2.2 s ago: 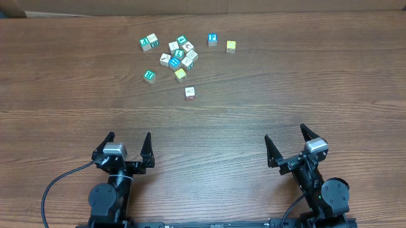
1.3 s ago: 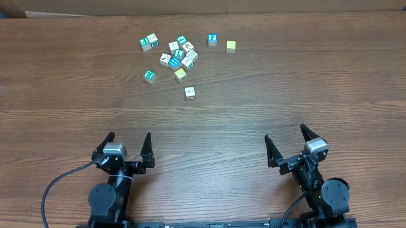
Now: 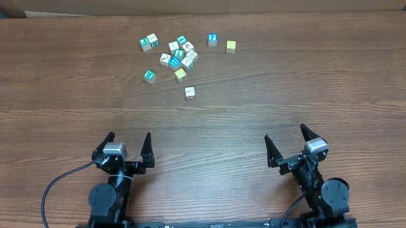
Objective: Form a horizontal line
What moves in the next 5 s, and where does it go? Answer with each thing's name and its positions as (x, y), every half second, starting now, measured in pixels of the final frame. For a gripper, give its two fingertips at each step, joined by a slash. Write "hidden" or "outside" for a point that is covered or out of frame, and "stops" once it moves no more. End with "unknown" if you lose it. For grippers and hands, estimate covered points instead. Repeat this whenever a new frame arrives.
robot's left gripper: (114, 133)/(147, 134) (114, 133)/(147, 134) (114, 133)/(147, 134) (114, 133)/(147, 134) (114, 133)/(147, 134) (114, 133)/(147, 134) (114, 133)/(147, 134) (88, 124)/(134, 135) (43, 91)/(108, 108) (92, 36)/(139, 47) (127, 57)/(154, 59)

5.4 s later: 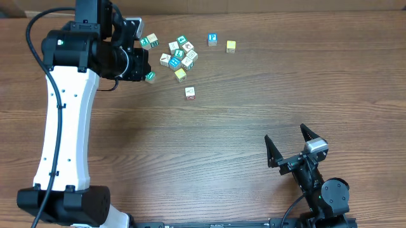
robot's left gripper: (148, 70)/(148, 70) (149, 73)/(150, 73) (141, 73)/(141, 73) (141, 77)/(160, 73) (171, 86)/(189, 83) (178, 91)/(195, 89) (181, 92)/(197, 89) (182, 92)/(197, 91) (183, 92)/(196, 90) (184, 94)/(195, 92) (184, 94)/(194, 93)

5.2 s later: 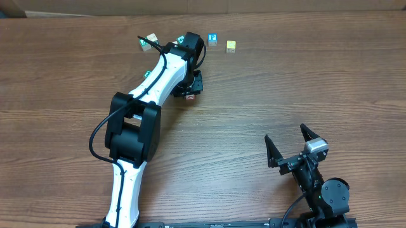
white and red letter block: (190, 93) (190, 93) (189, 94) (188, 94) (188, 94) (188, 94) (187, 94) (187, 94) (187, 94) (186, 95) (178, 94)
robot's left gripper: (184, 94)/(194, 93) (184, 94)/(194, 93) (183, 96)/(193, 95) (183, 96)/(193, 94) (182, 97)/(193, 96) (183, 95)/(191, 94) (183, 95)/(192, 94) (183, 95)/(192, 94) (182, 96)/(191, 95) (184, 98)/(187, 98) (176, 91)/(180, 91)

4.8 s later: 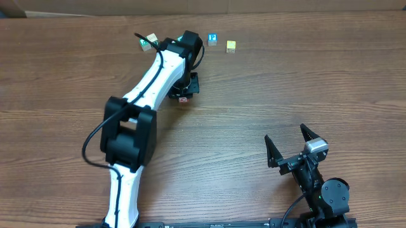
white and red letter block: (183, 97) (169, 90) (165, 101) (170, 107) (174, 114) (175, 115) (176, 115) (176, 114) stops
robot's left gripper: (181, 97)/(184, 96) (168, 92)/(172, 91) (163, 102)/(168, 101) (169, 109)/(173, 109) (172, 117)/(176, 116) (173, 118)/(176, 117) (173, 117)/(177, 116) (173, 117)/(177, 116) stops

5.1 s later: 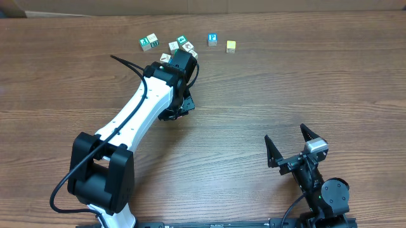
robot's left gripper: (175, 114)/(179, 113) (175, 114)/(179, 113) (175, 113)/(179, 112) (176, 112)/(180, 111) (176, 114)/(180, 112) (178, 114)/(182, 113) (179, 114)/(182, 113) (179, 114)/(182, 112) (178, 114)/(182, 112) (179, 113)/(182, 112) (184, 111)/(188, 110)

